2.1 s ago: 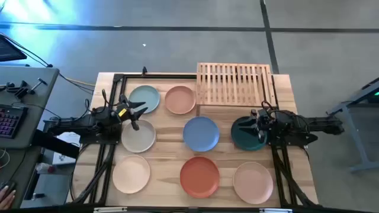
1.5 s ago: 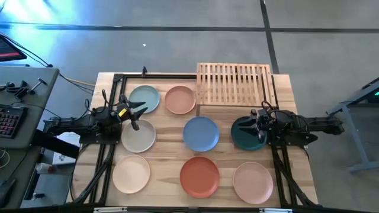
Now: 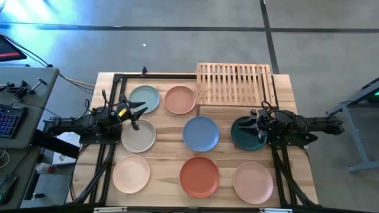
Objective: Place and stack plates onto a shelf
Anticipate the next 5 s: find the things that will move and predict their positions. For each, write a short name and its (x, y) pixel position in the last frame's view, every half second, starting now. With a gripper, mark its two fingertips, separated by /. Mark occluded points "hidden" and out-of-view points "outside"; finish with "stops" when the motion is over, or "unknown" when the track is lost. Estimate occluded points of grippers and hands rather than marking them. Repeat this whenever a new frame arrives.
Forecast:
robot's left gripper: (146, 103)/(148, 108) (146, 103)/(148, 108) (146, 103)/(148, 108) (146, 104)/(147, 107) (146, 104)/(147, 107) (146, 103)/(147, 106) (144, 100)/(145, 102) (132, 89)/(132, 90) (126, 84)/(124, 86) (130, 77)/(131, 79) (151, 88)/(152, 91)
robot's right gripper: (239, 128)/(238, 125) (239, 128)/(238, 125) (239, 128)/(238, 125) (239, 128)/(238, 125) (239, 127)/(238, 124) (239, 127)/(238, 125) (239, 126)/(238, 124) (252, 115)/(249, 112) (264, 108)/(261, 105) (254, 108)/(252, 105) (236, 127)/(236, 125)

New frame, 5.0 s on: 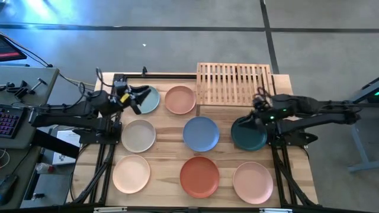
robot's left gripper: (150, 87)/(151, 90) (160, 101)/(161, 105) (157, 117)/(159, 119) (156, 127)/(159, 127) (156, 131)/(159, 131) (154, 133)/(158, 133) (153, 134)/(157, 134) (153, 135)/(157, 135) (153, 136)/(156, 135) (154, 136)/(155, 136) (157, 139)/(157, 139)
robot's right gripper: (237, 126)/(237, 124) (229, 137)/(230, 135) (223, 138)/(224, 136) (220, 132)/(222, 130) stops

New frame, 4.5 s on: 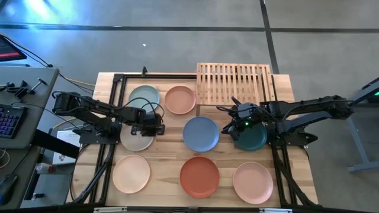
off-white plate: (137, 135) (140, 134) (143, 132) (148, 129) (158, 117) (168, 106) (169, 100) (169, 101) (171, 100) (173, 99) (174, 98)
robot's left gripper: (154, 136)/(155, 136) (157, 139)/(157, 139) (157, 142)/(157, 142) (158, 142)/(158, 142) (160, 136)/(160, 136) (164, 123)/(164, 123) (159, 116)/(159, 116) (157, 116)/(157, 116) (159, 113)/(159, 113) (162, 111)/(162, 111) (166, 112)/(166, 112)
robot's right gripper: (221, 132)/(223, 130) (221, 131)/(223, 129) (220, 131)/(221, 128) (215, 128)/(216, 126) (210, 114)/(210, 111) (214, 88)/(215, 85) (220, 78)/(222, 76) (202, 93)/(205, 91) (191, 97)/(195, 95) (190, 94)/(193, 92) (190, 92)/(194, 91)

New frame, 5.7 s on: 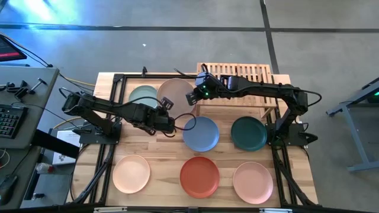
off-white plate: (176, 98) (177, 100) (181, 97) (191, 88) (205, 77) (212, 79) (214, 83) stops
robot's left gripper: (166, 112)/(166, 112) (166, 114)/(165, 118) (165, 109)/(165, 113) (165, 100)/(165, 105) (163, 97)/(165, 102) (162, 93)/(163, 97) (161, 91)/(163, 96) (161, 91)/(163, 95) (161, 91)/(163, 95) (162, 93)/(163, 97) (157, 97)/(159, 101)
robot's right gripper: (192, 93)/(192, 93) (193, 94)/(193, 94) (198, 88)/(198, 88) (207, 79)/(207, 79) (221, 71)/(221, 71) (226, 72)/(226, 72) (227, 75)/(227, 75) (227, 75)/(227, 75) (228, 75)/(228, 75) (225, 74)/(227, 73) (223, 82)/(225, 80)

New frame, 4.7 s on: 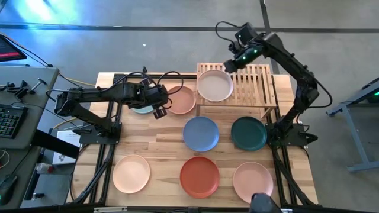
robot's left gripper: (160, 94)/(162, 98) (154, 98)/(156, 102) (149, 102)/(151, 106) (146, 118)/(148, 122) (140, 135)/(141, 139) (139, 152)/(139, 156) (138, 155)/(138, 160) stops
robot's right gripper: (225, 71)/(227, 70) (222, 95)/(224, 93) (222, 126)/(224, 123) (220, 144)/(222, 141) (220, 144)/(222, 141) (220, 144)/(221, 141) stops

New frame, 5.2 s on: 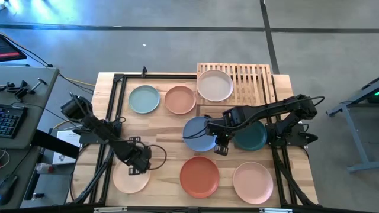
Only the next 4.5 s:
pale peach plate: (131, 175) (137, 177) (145, 173) (161, 154) (171, 139) (177, 132) (180, 129) (182, 128) (186, 127) (188, 126)
robot's left gripper: (139, 155)/(139, 158) (138, 158)/(138, 158) (142, 154)/(142, 154) (151, 138)/(151, 138) (157, 125)/(157, 125) (164, 119)/(164, 119) (168, 115)/(168, 115) (168, 113)/(168, 113) (174, 112)/(174, 112) (175, 111)/(175, 111)
robot's right gripper: (218, 144)/(219, 140) (218, 144)/(219, 140) (217, 143)/(218, 140) (208, 140)/(209, 137) (193, 133)/(194, 130) (191, 124)/(192, 121) (192, 121)/(194, 118) (193, 115)/(194, 112) (195, 116)/(197, 113) (199, 114)/(199, 114)

